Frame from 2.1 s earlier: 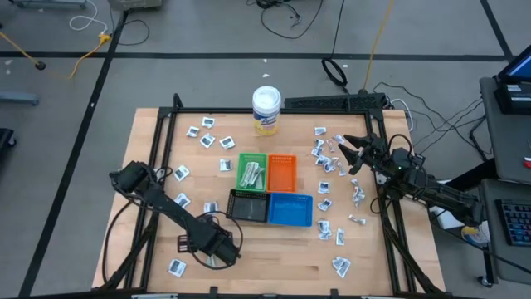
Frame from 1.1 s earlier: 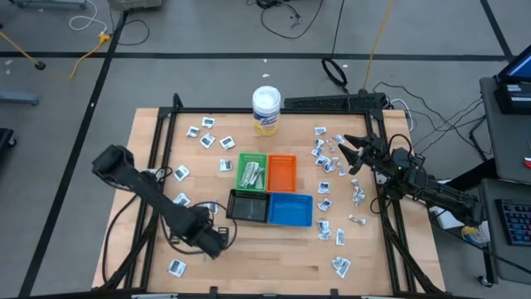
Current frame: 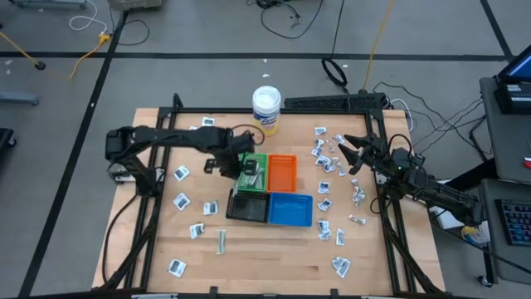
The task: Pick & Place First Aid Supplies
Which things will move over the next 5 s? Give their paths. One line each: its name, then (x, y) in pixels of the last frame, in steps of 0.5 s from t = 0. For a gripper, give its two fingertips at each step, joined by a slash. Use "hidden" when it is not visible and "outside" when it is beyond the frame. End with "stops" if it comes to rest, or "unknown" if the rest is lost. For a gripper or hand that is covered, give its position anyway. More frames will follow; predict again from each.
long wrapped bandage strip: (237, 183) (247, 172) (247, 173) (247, 174) (247, 174) hidden (247, 174) stops
robot's left gripper: (237, 178)/(237, 178) (252, 164)/(252, 164) (251, 167)/(252, 167) (247, 166)/(256, 168) (234, 164)/(247, 165) (221, 188)/(235, 188) (213, 220)/(229, 220) (212, 236)/(227, 235) (217, 241)/(230, 241) (219, 243)/(226, 243) (217, 243)/(218, 243)

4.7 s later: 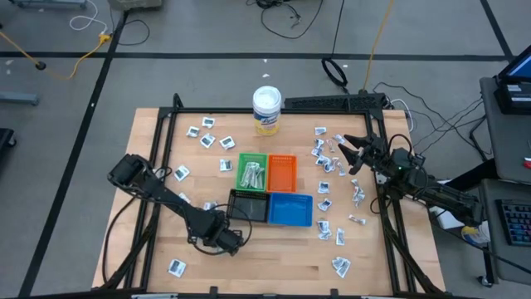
long wrapped bandage strip: hidden (211, 239) (215, 223) (228, 191) (233, 174) (238, 173) (243, 174) stops
robot's left gripper: (220, 243)/(223, 244) (212, 239)/(212, 239) (212, 227)/(212, 227) (231, 190)/(231, 190) (231, 171)/(231, 171) (247, 165)/(247, 165) (248, 170)/(248, 170) (246, 169)/(253, 170) (246, 164)/(253, 172) (226, 182)/(230, 193) (194, 214)/(198, 226)

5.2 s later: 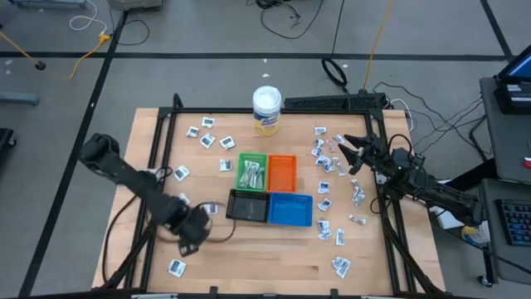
robot's left gripper: (185, 227)/(189, 239) (167, 249)/(172, 261) (167, 254)/(174, 266) (171, 259)/(178, 269) (174, 265)/(175, 265) (171, 252)/(171, 252) (186, 240)/(186, 240) (217, 210)/(217, 210) (244, 202)/(244, 202) (248, 203)/(248, 204) (246, 196)/(249, 209)

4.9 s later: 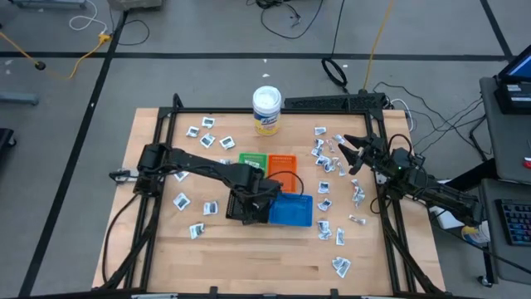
square white wipe packet: (197, 230) (197, 230) (197, 230) hidden hidden hidden hidden hidden hidden hidden (250, 215)
robot's left gripper: (247, 199)/(249, 210) (229, 202)/(233, 216) (200, 213)/(203, 226) (198, 222)/(202, 235) (198, 228)/(199, 232) (188, 224)/(188, 224) (213, 212)/(213, 212) (248, 204)/(248, 205) (249, 204)/(250, 206) (247, 197)/(249, 211) (223, 194)/(222, 209)

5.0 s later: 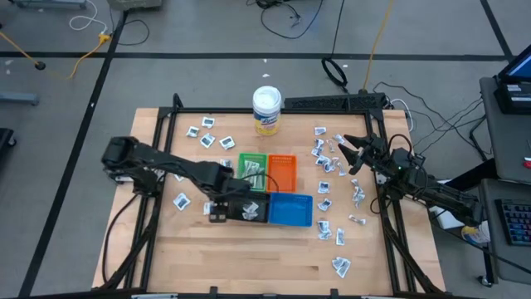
square white wipe packet: (211, 208) (211, 208) (211, 208) hidden hidden hidden hidden hidden (246, 209) stops
robot's left gripper: (223, 194)/(222, 209) (205, 196)/(204, 210) (211, 198)/(211, 212) (209, 204)/(209, 205) (199, 198)/(199, 198) (225, 199)/(225, 199) (243, 202)/(243, 202) (246, 202)/(246, 205) (242, 194)/(244, 208) (236, 192)/(246, 203) (200, 193)/(210, 203)

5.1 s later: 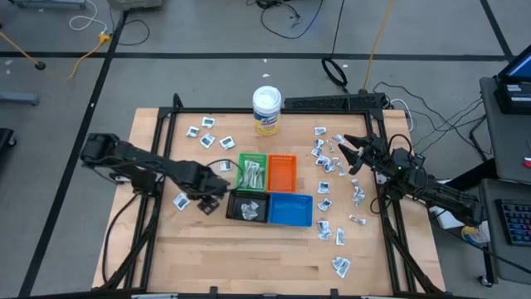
square white wipe packet: (182, 201) (182, 201) (183, 202) (185, 202) (187, 203) (188, 199) (218, 200) hidden hidden hidden (255, 208)
robot's left gripper: (193, 193)/(203, 203) (175, 194)/(186, 203) (183, 199)/(193, 207) (187, 206)/(189, 208) (191, 205)/(191, 205) (187, 199)/(187, 199) (221, 199)/(221, 199) (245, 203)/(245, 203) (251, 206)/(251, 207) (251, 194)/(253, 206) (240, 176)/(247, 187)

